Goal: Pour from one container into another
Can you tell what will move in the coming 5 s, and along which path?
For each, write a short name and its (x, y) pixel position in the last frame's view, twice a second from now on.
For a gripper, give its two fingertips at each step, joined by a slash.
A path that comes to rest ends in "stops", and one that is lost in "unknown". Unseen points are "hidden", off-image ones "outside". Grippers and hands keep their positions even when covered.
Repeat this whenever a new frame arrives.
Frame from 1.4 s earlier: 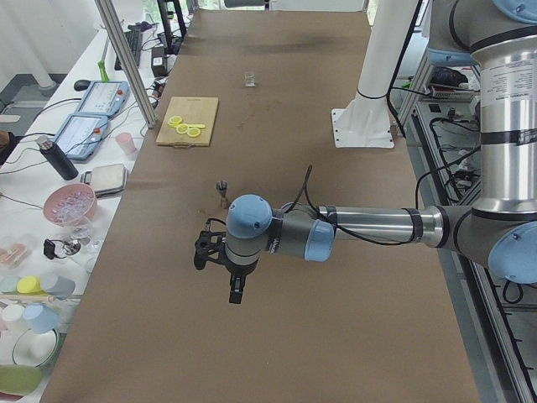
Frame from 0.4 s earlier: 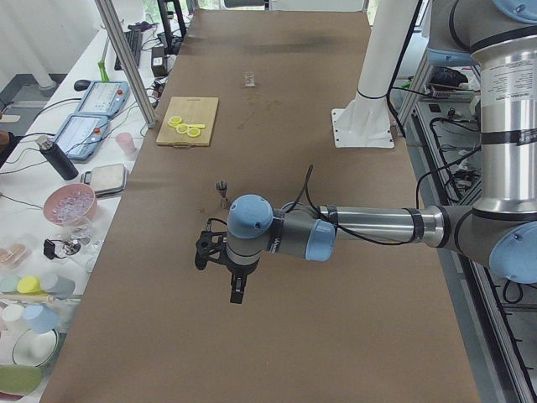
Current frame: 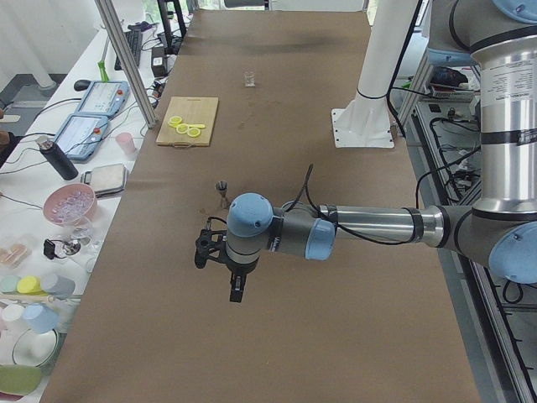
robot's left gripper: (235, 295)/(240, 263) (235, 292)/(239, 261) (235, 291)/(239, 260) (236, 291)/(240, 260) (235, 292)/(241, 261) (235, 292)/(242, 262) (235, 292)/(241, 261) (234, 289)/(240, 258) (228, 274)/(234, 244) (224, 246)/(231, 218) (223, 201)/(224, 175)
robot's right gripper: (268, 9)/(269, 1) (267, 8)/(268, 1) (266, 9)/(267, 1) (266, 9)/(266, 2) (263, 9)/(263, 1) (256, 9)/(255, 1) (250, 17)/(245, 10) (247, 25)/(239, 18) (245, 28)/(236, 23) (248, 32)/(237, 27) (254, 36)/(240, 32)

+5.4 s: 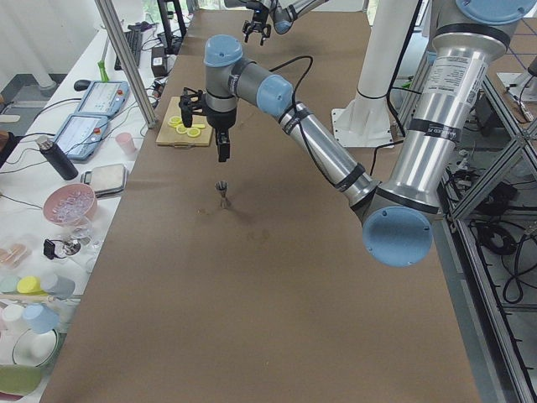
robot's left gripper: (222, 162)/(219, 140) (219, 146)/(213, 124) (242, 149)/(235, 127) (258, 155)/(253, 134) (262, 167)/(258, 145) (262, 183)/(259, 162) (261, 193)/(259, 174) (261, 199)/(259, 181) (253, 202)/(251, 184) (245, 202)/(242, 184) (240, 205)/(236, 186)
robot's right gripper: (261, 47)/(247, 44) (258, 56)/(244, 54) (257, 57)/(242, 55) (261, 56)/(246, 55) (261, 50)/(246, 48) (259, 52)/(244, 49) (262, 62)/(247, 59) (261, 68)/(246, 66) (260, 73)/(245, 71) (261, 77)/(246, 75) (261, 79)/(246, 76)

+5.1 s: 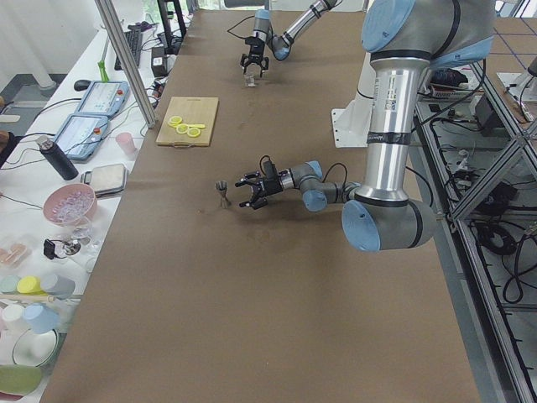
small clear glass cup: (249, 79) (249, 79) (249, 79) (249, 79) (249, 79) (249, 79) (249, 79) (249, 79) (247, 76) (245, 72) (242, 68)
robot's left gripper: (239, 205)/(235, 187) (237, 203)/(233, 185) (237, 208)/(232, 191) (236, 204)/(231, 186) (235, 201)/(231, 183) (234, 201)/(230, 183) (235, 205)/(230, 189) (232, 204)/(228, 187) (224, 202)/(219, 185) (220, 203)/(215, 190) (216, 199)/(214, 195)
robot's right gripper: (260, 79)/(245, 76) (257, 80)/(243, 77) (257, 81)/(242, 78) (256, 83)/(242, 79) (255, 83)/(242, 80) (254, 84)/(242, 81) (253, 85)/(242, 82) (251, 86)/(243, 83) (251, 85)/(243, 83) (249, 83)/(242, 81) (245, 76)/(238, 74)

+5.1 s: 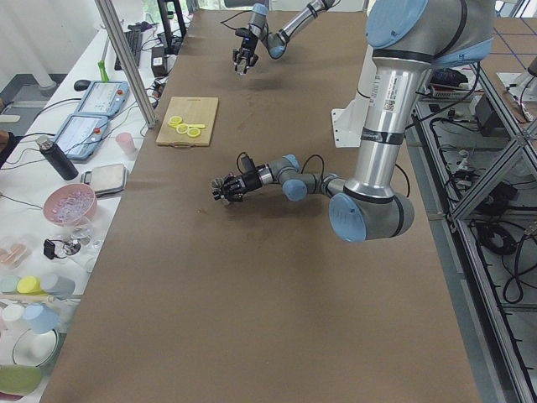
steel jigger: (220, 191) (212, 169) (205, 146) (204, 129) (210, 117) (218, 109) (229, 101) (241, 93) (252, 91) (261, 89) (259, 90)
small clear glass cup: (242, 67) (241, 62) (241, 56) (242, 53) (245, 52) stops
robot's left gripper: (214, 198)/(213, 194) (206, 183)/(205, 179) (197, 148)/(198, 145) (198, 128)/(201, 126) (205, 120)/(208, 117) (211, 113)/(214, 111) (226, 106)/(229, 104) (236, 94)/(239, 93) (252, 92)/(256, 91) stops
robot's right gripper: (244, 74)/(237, 72) (243, 67)/(235, 64) (245, 63)/(236, 61) (246, 59)/(237, 57) (251, 61)/(241, 58) stops

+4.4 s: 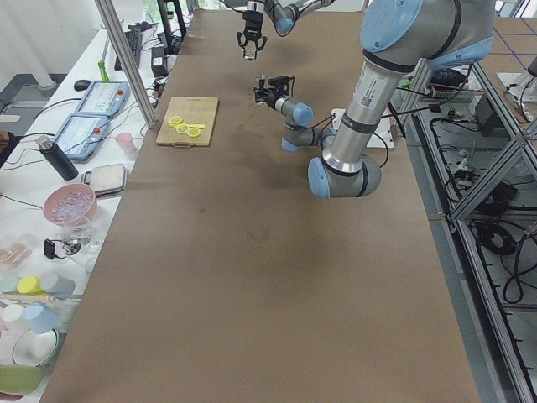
small clear glass cup: (250, 52) (248, 53) (246, 54) (244, 55) (248, 58) (252, 61) (254, 63) (256, 64) (258, 66) stops
robot's right gripper: (255, 62)/(245, 60) (255, 61)/(245, 60) (253, 61)/(244, 59) (249, 65)/(239, 63) (252, 66)/(242, 64) (256, 70)/(246, 69) (259, 73)/(249, 71) (262, 75)/(252, 74) (264, 76)/(254, 75) stops

